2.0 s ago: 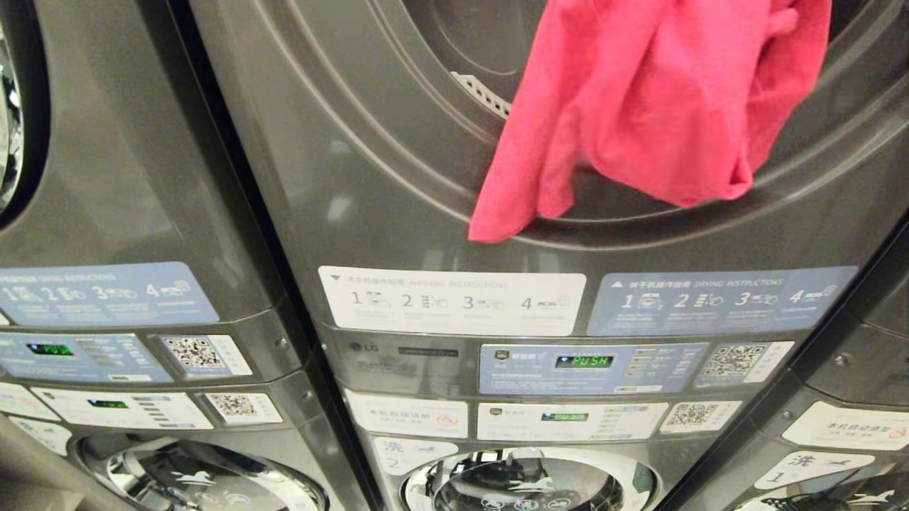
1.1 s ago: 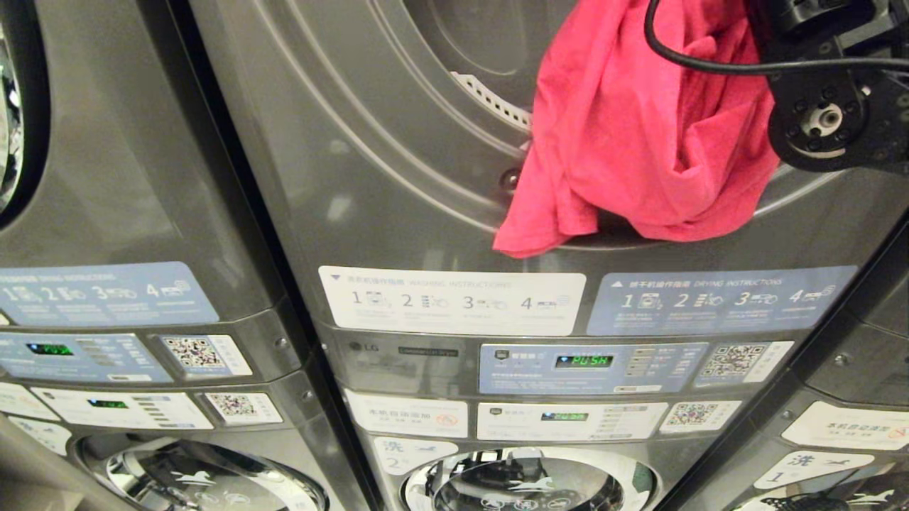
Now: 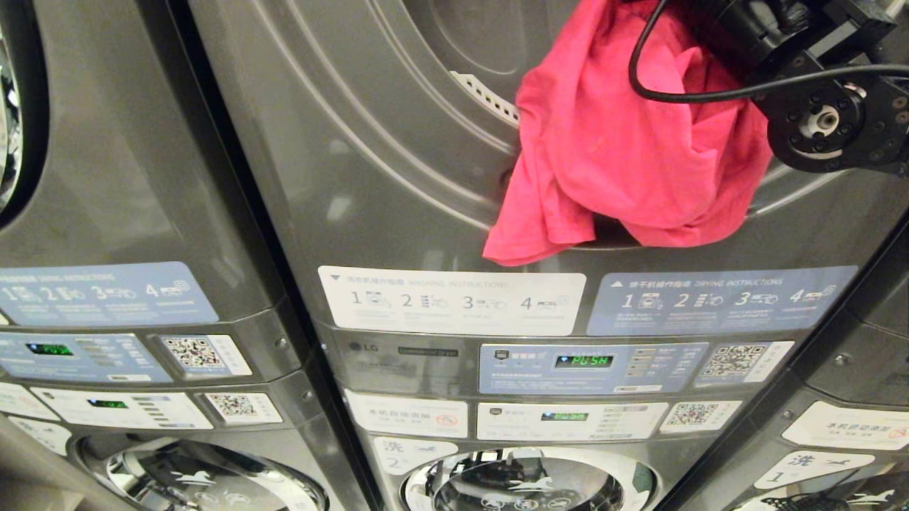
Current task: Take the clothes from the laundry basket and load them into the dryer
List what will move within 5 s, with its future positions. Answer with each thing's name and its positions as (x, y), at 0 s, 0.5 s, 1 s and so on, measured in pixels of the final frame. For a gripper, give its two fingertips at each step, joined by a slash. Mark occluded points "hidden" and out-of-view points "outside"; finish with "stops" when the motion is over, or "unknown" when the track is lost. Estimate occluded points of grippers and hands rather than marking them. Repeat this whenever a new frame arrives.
pink shirt: (633, 128) (633, 137) (633, 142) (633, 143) (629, 143) (630, 143) (623, 145) (614, 148) (606, 148) (600, 146) (614, 95)
right gripper: (632, 0)/(656, 0) (617, 0)/(683, 18) outside outside (730, 129)/(805, 97) (706, 163)/(752, 153) (655, 171)/(696, 163) (597, 171)/(639, 160) (578, 167)/(611, 157) (615, 155)/(625, 151) (617, 54)/(626, 49)

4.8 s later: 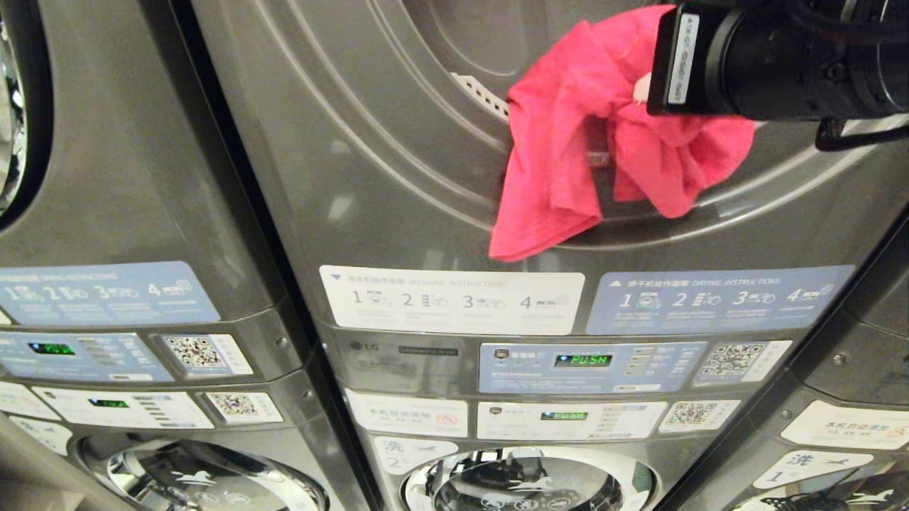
pink shirt: (615, 122) (612, 60) (593, 60) (595, 74) (604, 94) (612, 108) stops
right gripper: (635, 92)/(642, 87) (594, 3)/(604, 0) (591, 7)/(601, 5) (588, 28)/(608, 23) (584, 56)/(618, 47) (580, 62)/(634, 56) (579, 27)/(662, 37) (582, 1)/(677, 21) outside outside outside

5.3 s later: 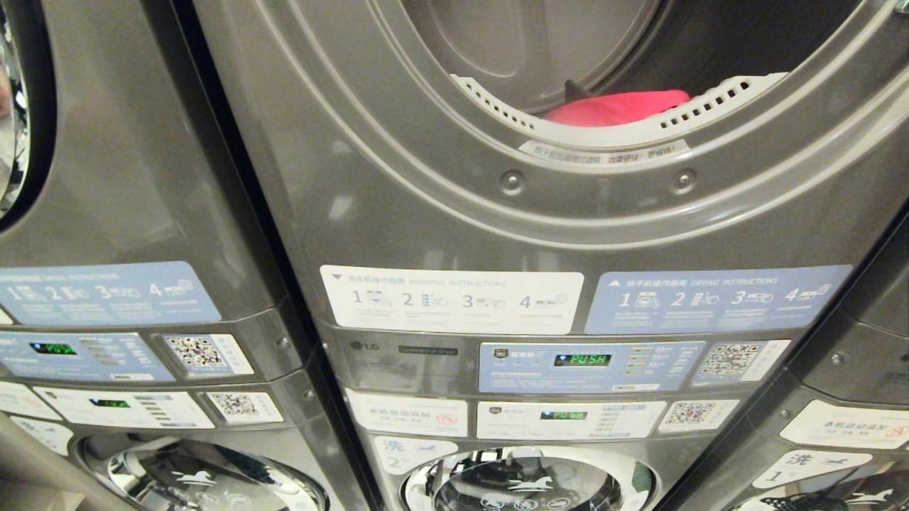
pink shirt: (615, 111) (615, 111) (602, 100) (589, 89) (583, 85) (551, 87) (489, 87) (472, 87) (470, 89) (470, 110) (470, 131)
round glass dryer door: hidden hidden hidden (886, 65) (876, 68) (862, 68) (832, 61) (822, 60) (820, 60) (812, 64) (805, 67)

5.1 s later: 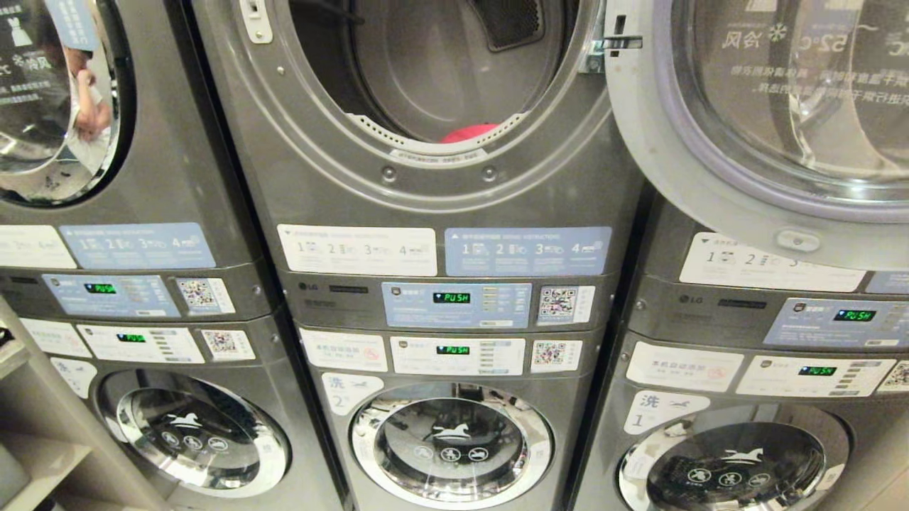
round glass dryer door: (802, 68) (794, 75) (793, 75) (793, 75) (793, 75) (792, 77) (789, 84) (786, 91) (783, 94) stops

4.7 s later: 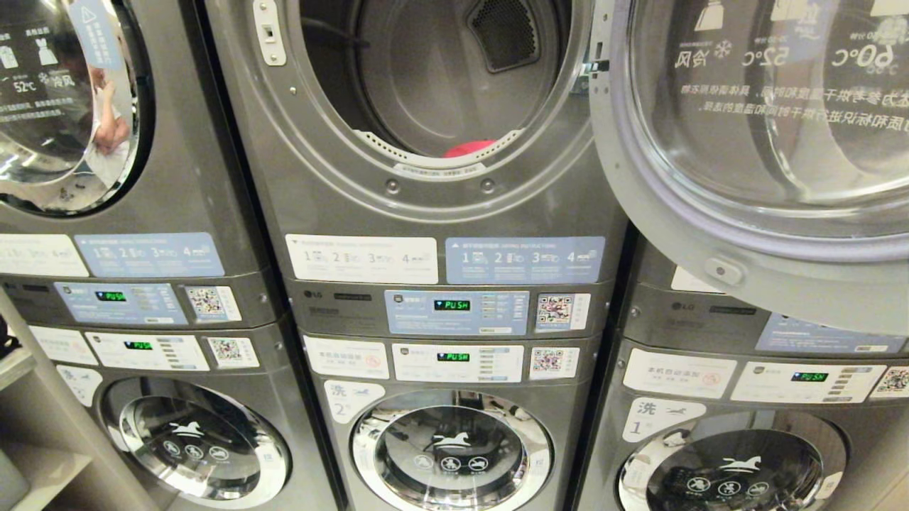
round glass dryer door: (784, 95) (778, 103) (770, 111) (716, 115) (483, 99) (406, 70) (401, 50) (419, 42) stops
right gripper: outside outside outside outside (514, 81)/(521, 61) (451, 125)/(456, 113) (580, 141)/(584, 133) (700, 143)/(703, 135) outside outside outside

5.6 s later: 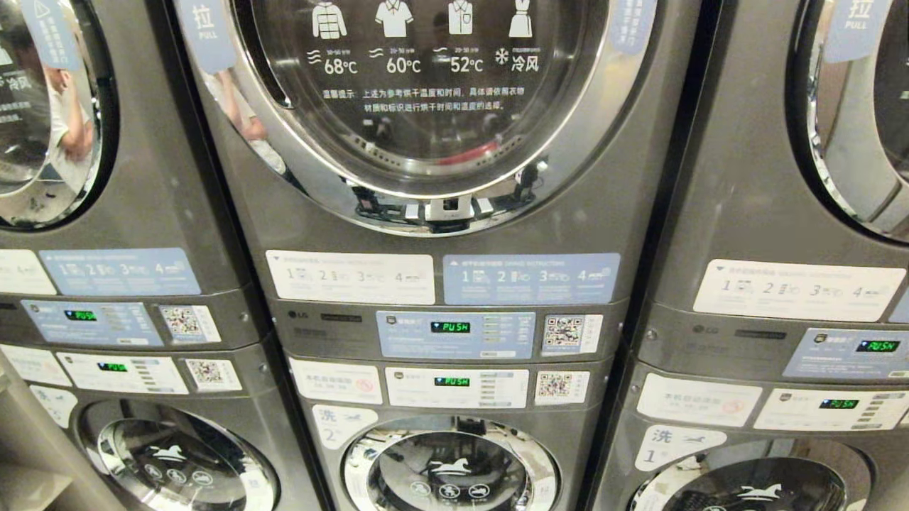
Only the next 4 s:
left gripper: outside outside outside outside (85, 85)/(82, 74) (147, 76)/(144, 66) (182, 102)/(180, 94) (192, 104)/(191, 95) (210, 113)/(208, 104)

